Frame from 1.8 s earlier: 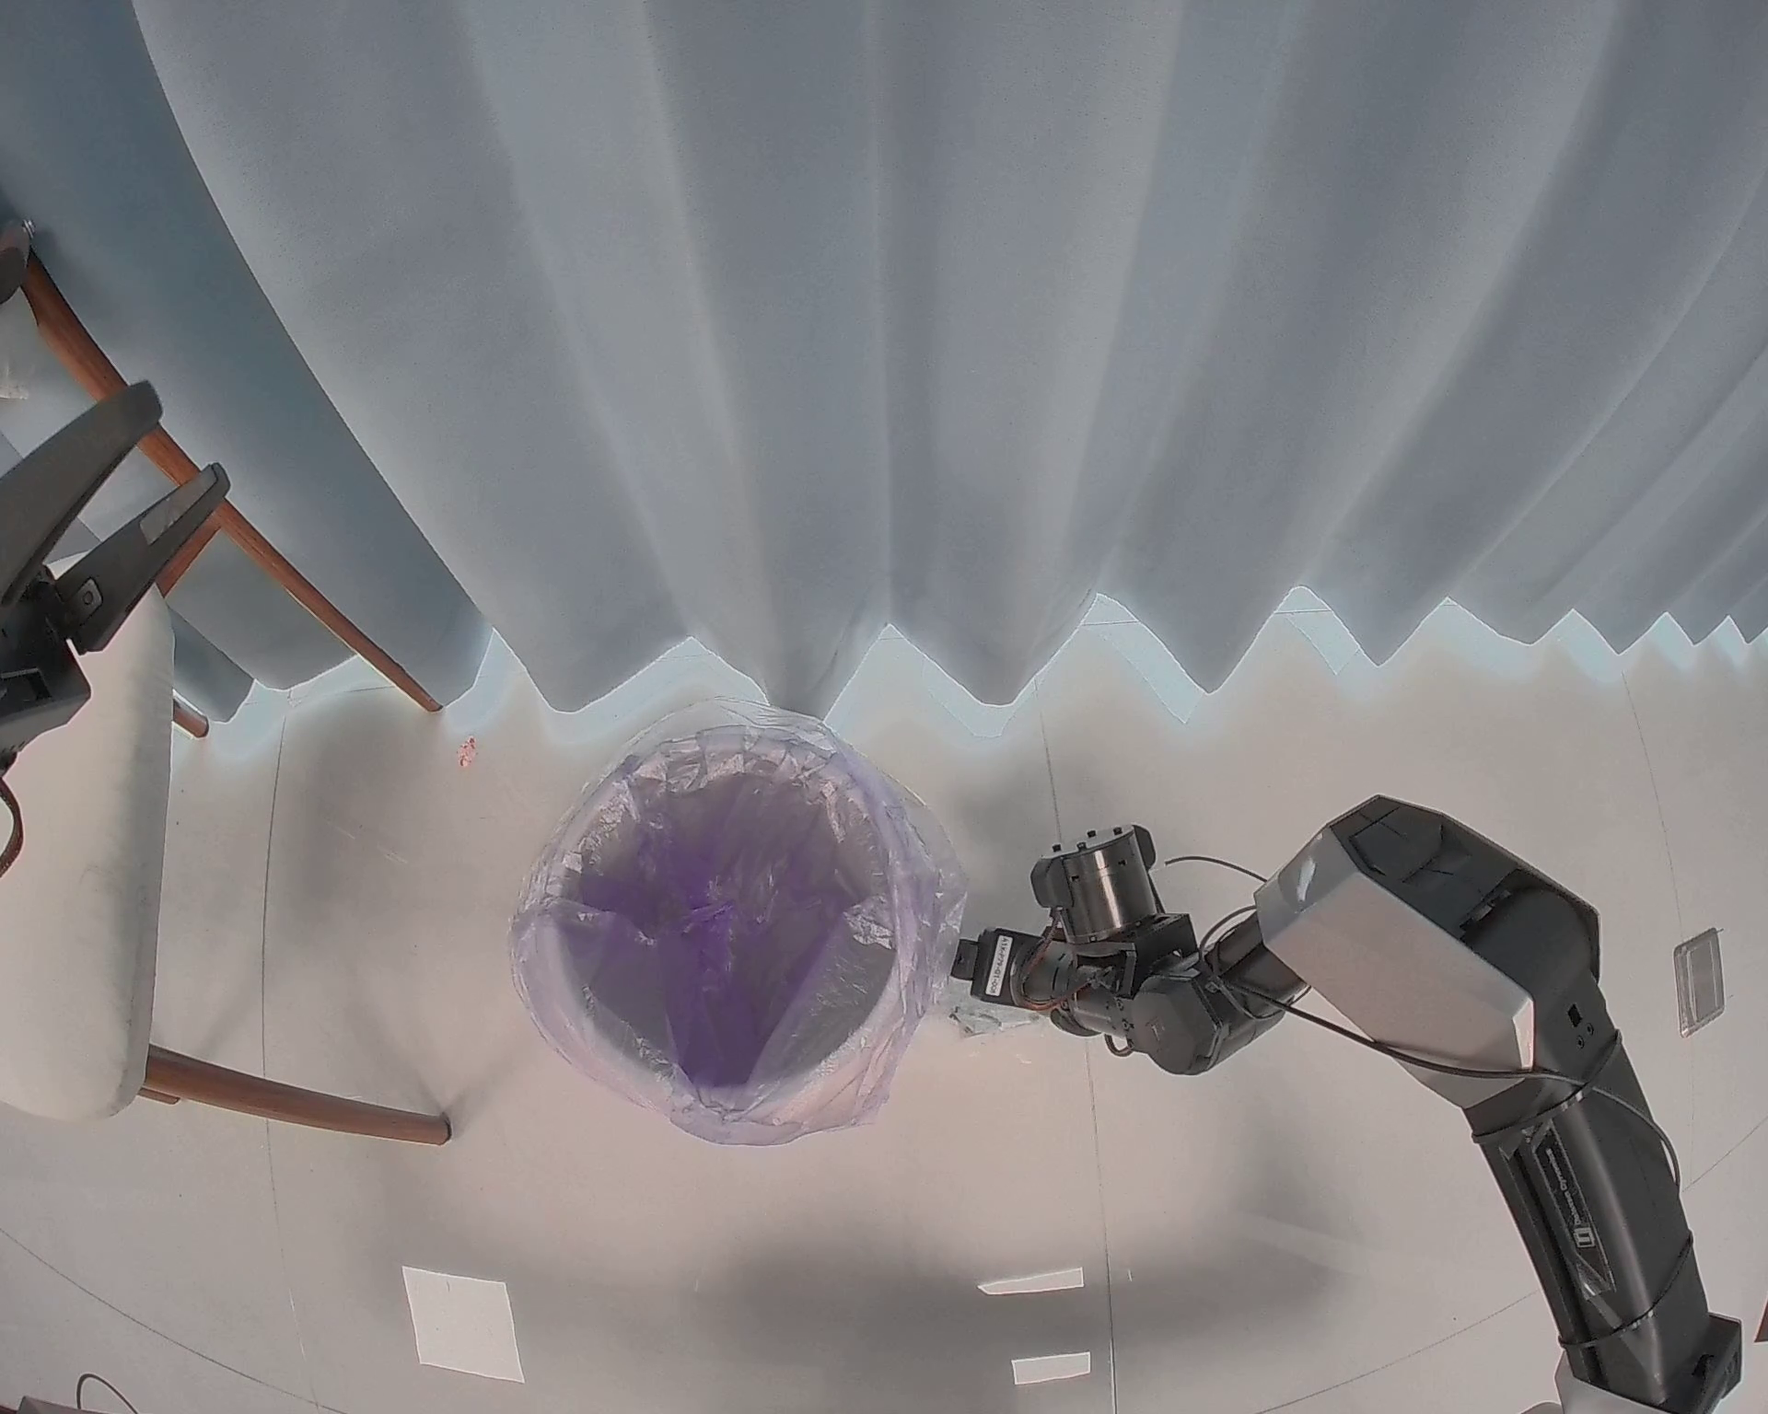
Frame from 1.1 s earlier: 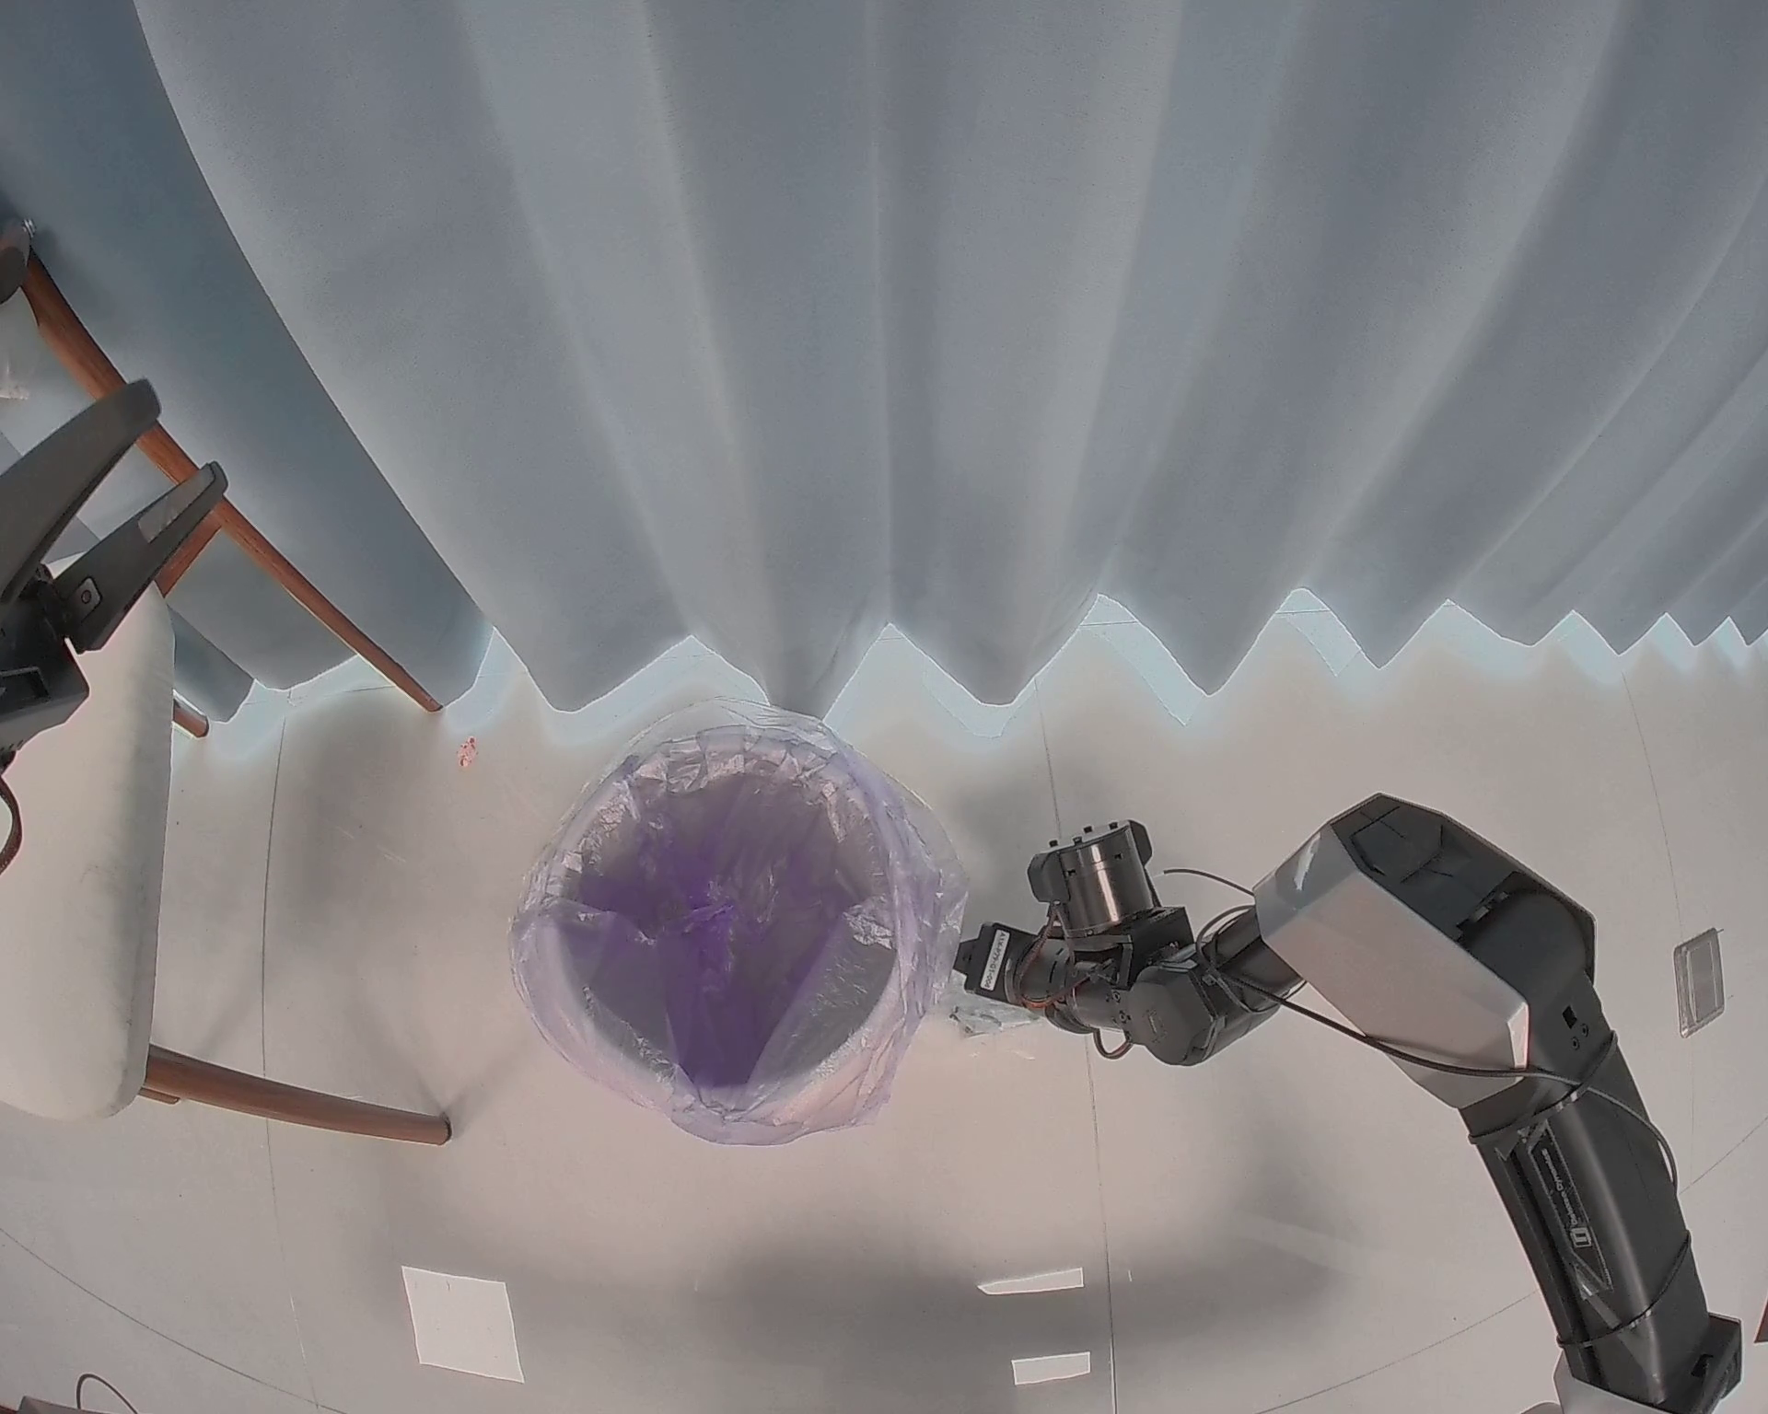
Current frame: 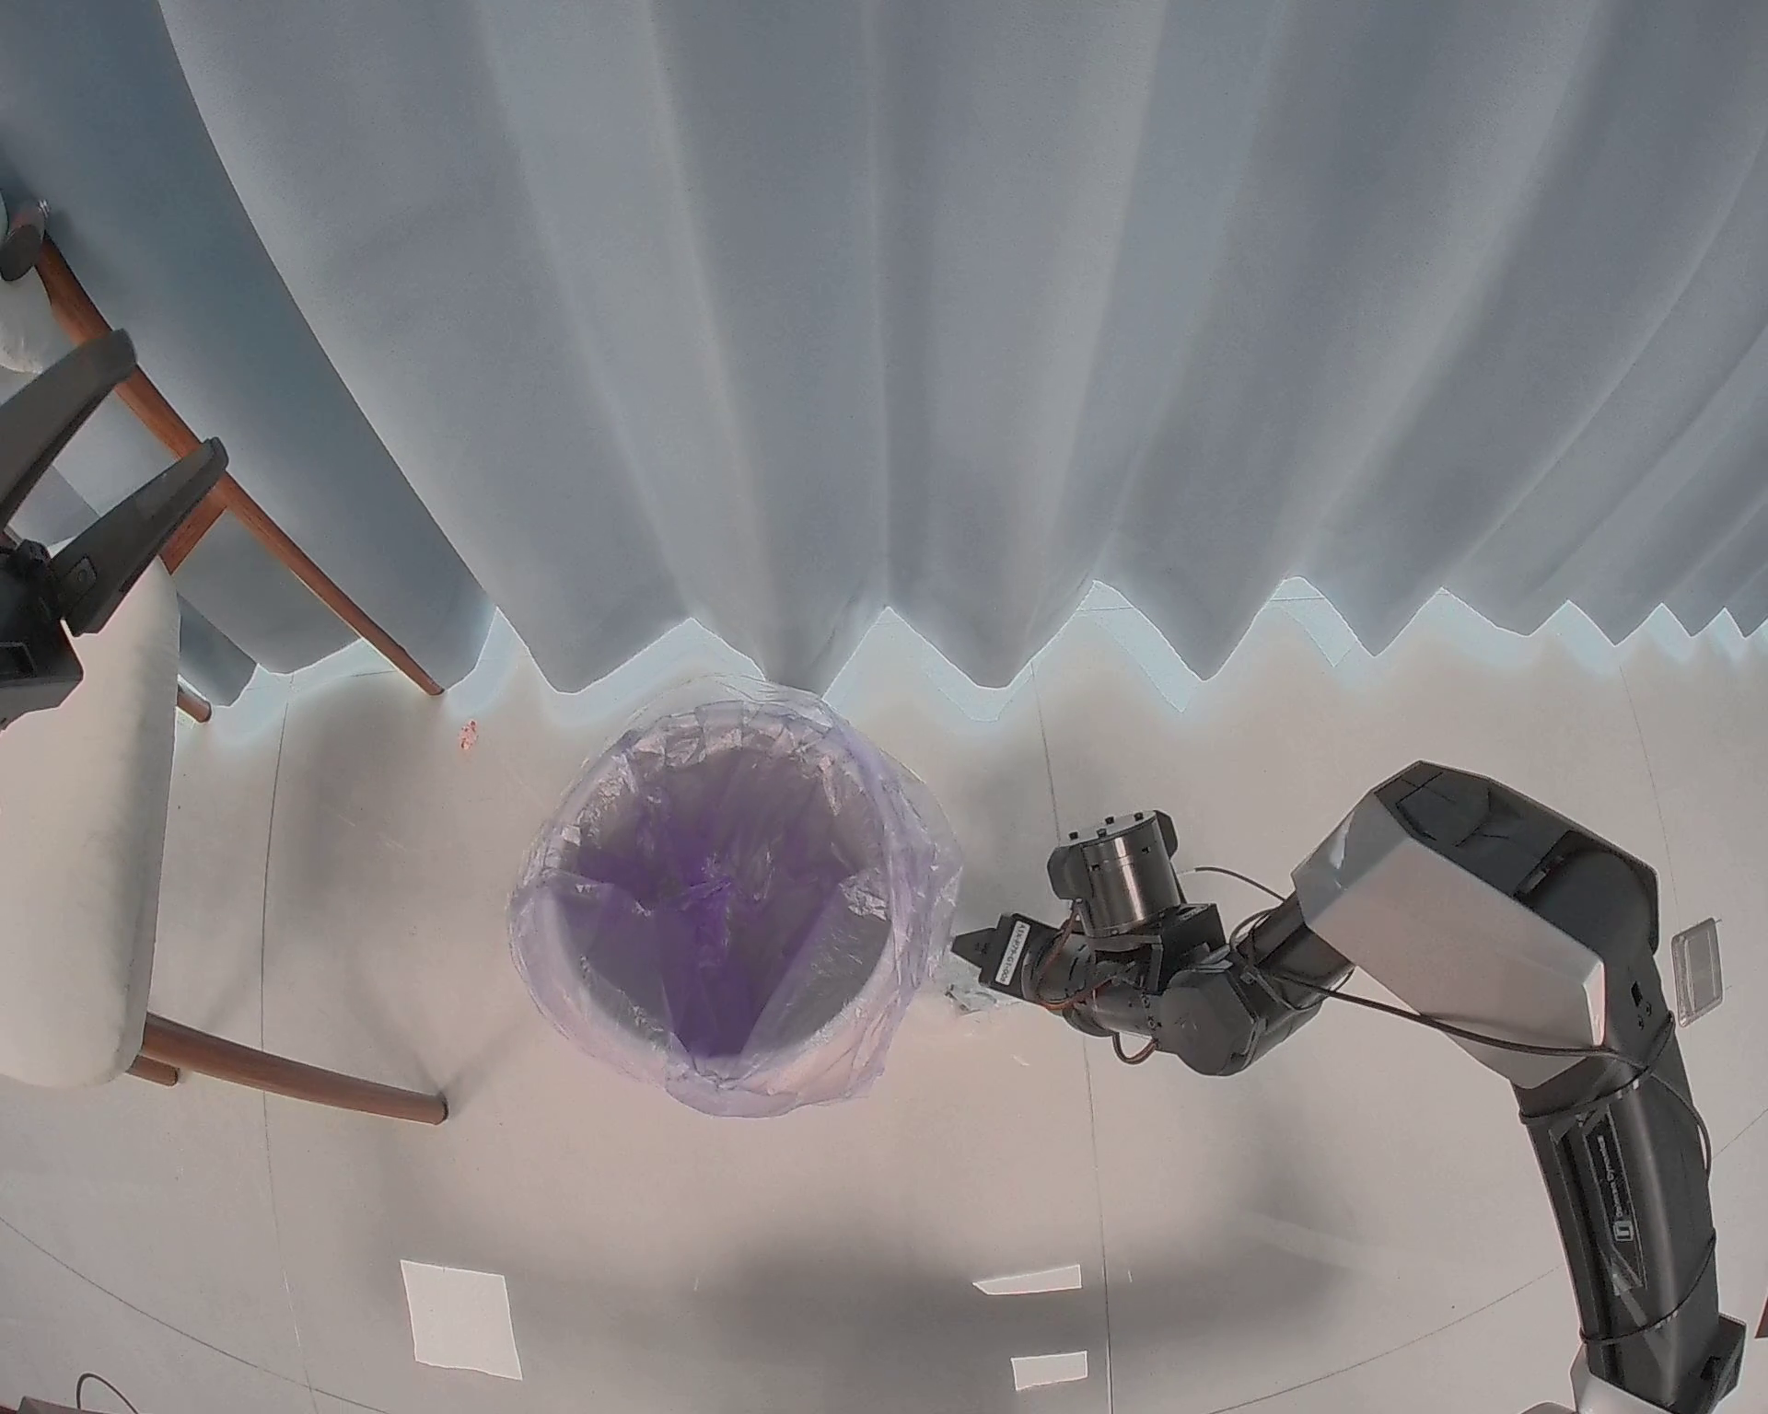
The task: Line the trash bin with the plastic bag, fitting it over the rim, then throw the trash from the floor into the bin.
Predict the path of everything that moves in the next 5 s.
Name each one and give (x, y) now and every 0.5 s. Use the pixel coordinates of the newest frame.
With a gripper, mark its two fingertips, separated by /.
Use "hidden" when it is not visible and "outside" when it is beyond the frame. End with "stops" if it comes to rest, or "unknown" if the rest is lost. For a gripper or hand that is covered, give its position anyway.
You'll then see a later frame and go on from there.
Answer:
crumpled white trash: (984, 975) (887, 917) (879, 909) (889, 903) (901, 909) (918, 966) (928, 1000) stops
robot's left gripper: (209, 445)/(111, 351) (199, 432)/(97, 338) (199, 434)/(98, 340) (203, 445)/(102, 353) (201, 448)/(97, 358) (196, 455)/(84, 370) (196, 457)/(82, 373) (194, 454)/(80, 369) (197, 459)/(79, 376) (206, 473)/(78, 397) (207, 476)/(78, 401)
robot's right gripper: (961, 949)/(1042, 978) (884, 954)/(990, 990) (857, 921)/(959, 962) (899, 955)/(925, 965) (929, 954)/(944, 959) (930, 1026)/(1049, 1058) (924, 1029)/(1042, 1036) (885, 986)/(999, 1012) (864, 1005)/(975, 1045) (867, 991)/(974, 1039) (883, 987)/(988, 1039)

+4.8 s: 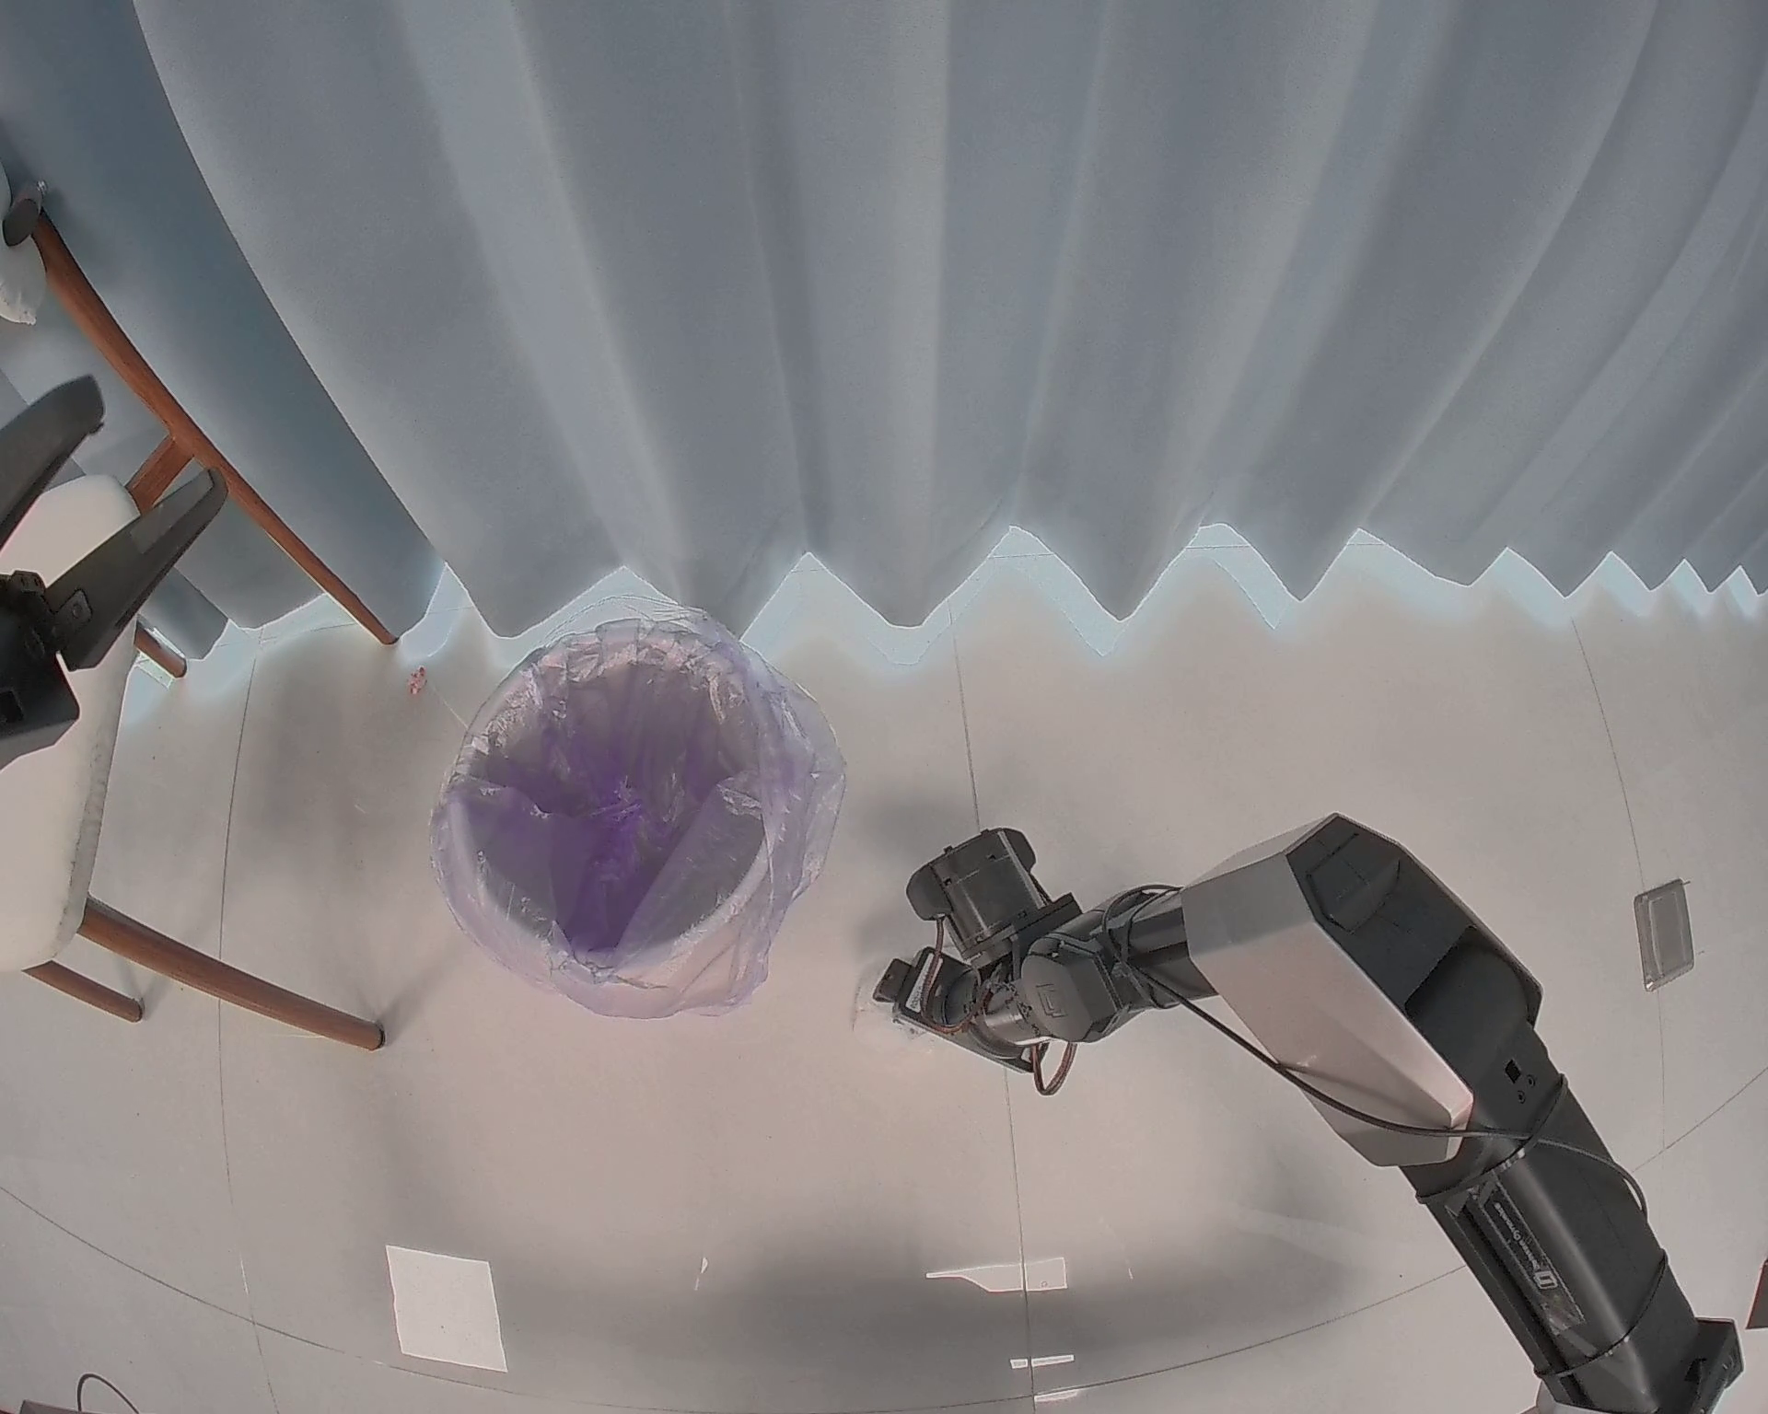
crumpled white trash: (923, 1000) (918, 1001) (914, 1003) (910, 927) (865, 599) (745, 609) (635, 696) hidden (680, 864) stops
robot's left gripper: (207, 475)/(78, 400) (206, 474)/(77, 399) (193, 463)/(59, 389) (183, 465)/(40, 402) (178, 470)/(29, 411) (179, 473)/(29, 415) (180, 474)/(30, 416) (180, 474)/(32, 415) (150, 457)/outside outside (1, 1018)/(6, 1187)
robot's right gripper: (885, 998)/(992, 1048) (890, 994)/(995, 1046) (947, 1036)/(955, 1040) (952, 978)/(961, 983) (906, 626)/(914, 636) (740, 659)/(749, 669) (652, 751)/(703, 793) (552, 673)/(695, 785) (862, 338)/(1037, 499) (1566, 544)/(1646, 643) (1704, 1055)/outside

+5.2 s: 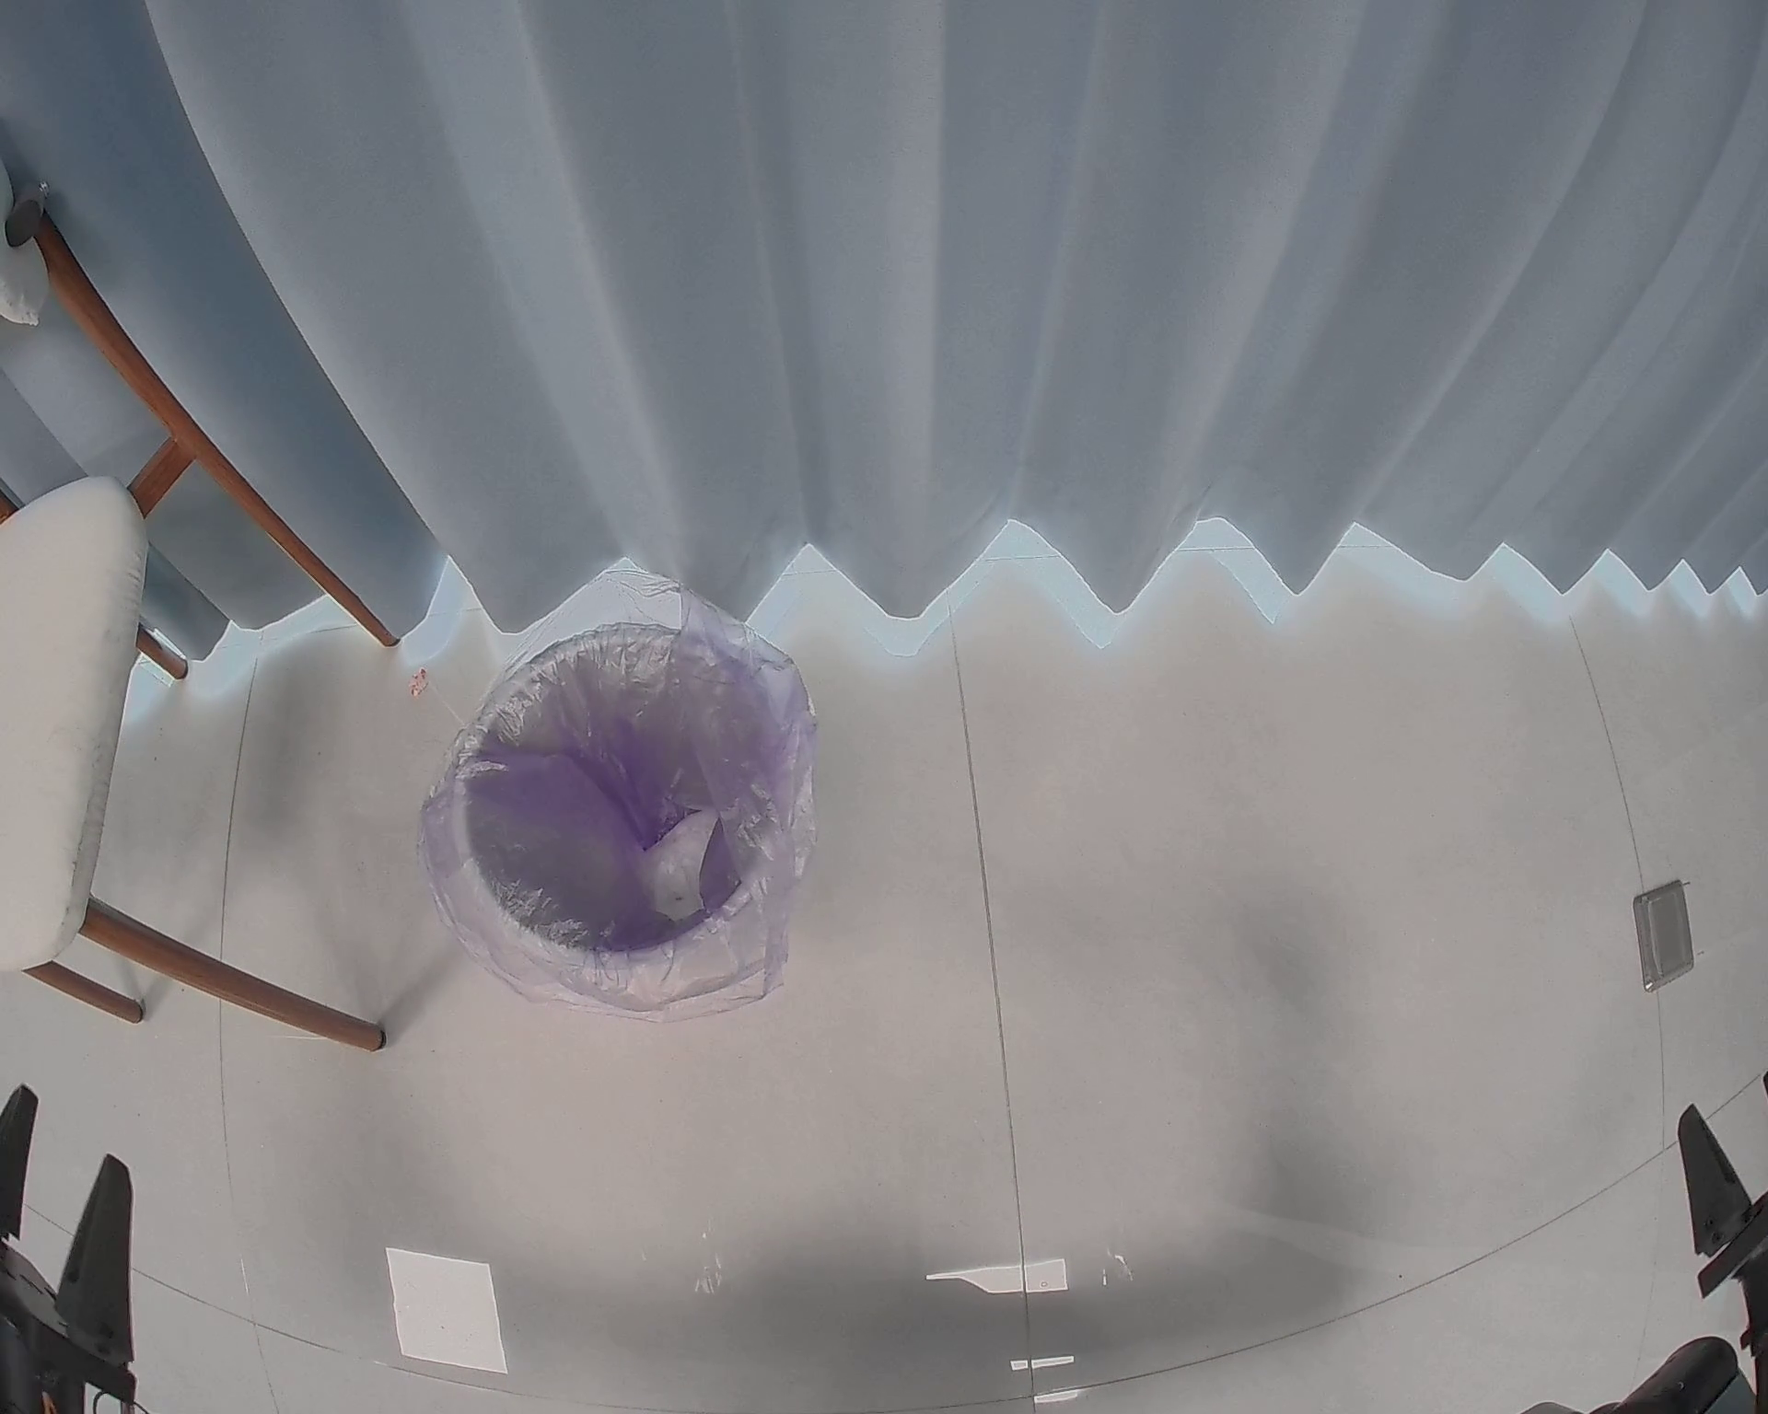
robot's left gripper: (29, 1096)/(117, 1165) (22, 1186)/(137, 1210) (60, 1176)/(190, 1239) (38, 1180)/(154, 1215) (87, 1190)/(214, 1260) stops
robot's right gripper: (1689, 1119)/(1766, 1085) (1661, 1185)/(1752, 1117) (1695, 1154)/outside (1646, 1209)/(1735, 1131) (1669, 1184)/(1748, 1135) (1662, 1188)/(1742, 1138) stops

